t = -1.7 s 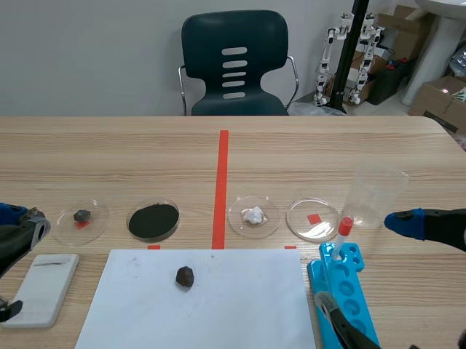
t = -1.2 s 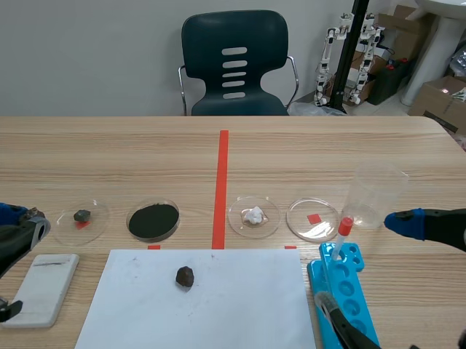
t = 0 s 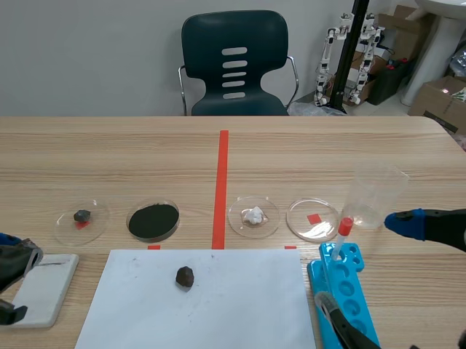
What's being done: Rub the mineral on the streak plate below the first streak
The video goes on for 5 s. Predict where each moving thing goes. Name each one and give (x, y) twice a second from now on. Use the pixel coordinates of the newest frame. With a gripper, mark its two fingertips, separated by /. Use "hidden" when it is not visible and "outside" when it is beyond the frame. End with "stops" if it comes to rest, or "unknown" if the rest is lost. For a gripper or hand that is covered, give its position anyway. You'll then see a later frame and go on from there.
dark brownish mineral chunk: (26, 247) (28, 266) (30, 286) (31, 295) (31, 302) (32, 307) (32, 306) (38, 306) (52, 303) (44, 302) (36, 301)
robot's left gripper: (21, 248)/(30, 251) outside/(0, 286) (25, 278)/(34, 279) (32, 284)/(40, 284) (33, 296)/(41, 296) (32, 297)/(40, 296) (33, 296)/(41, 296) (33, 298)/(40, 297) (54, 294)/(61, 293) (25, 291)/(33, 291) (51, 293)/(58, 293)

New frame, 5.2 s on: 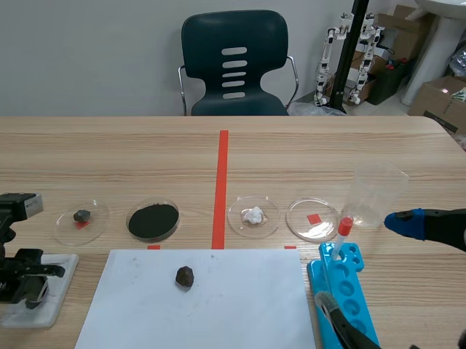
dark brownish mineral chunk: (33, 301) (41, 303) (28, 303) (22, 303) (37, 305) (2, 305) hidden hidden hidden (68, 229) (64, 245)
robot's left gripper: (30, 294)/(38, 294) (30, 295)/(38, 294) (33, 294)/(41, 293) (27, 295)/(34, 294) (35, 296)/(43, 295) outside outside outside (12, 228)/(21, 230) (58, 224)/(66, 227) (60, 250)/(68, 255)

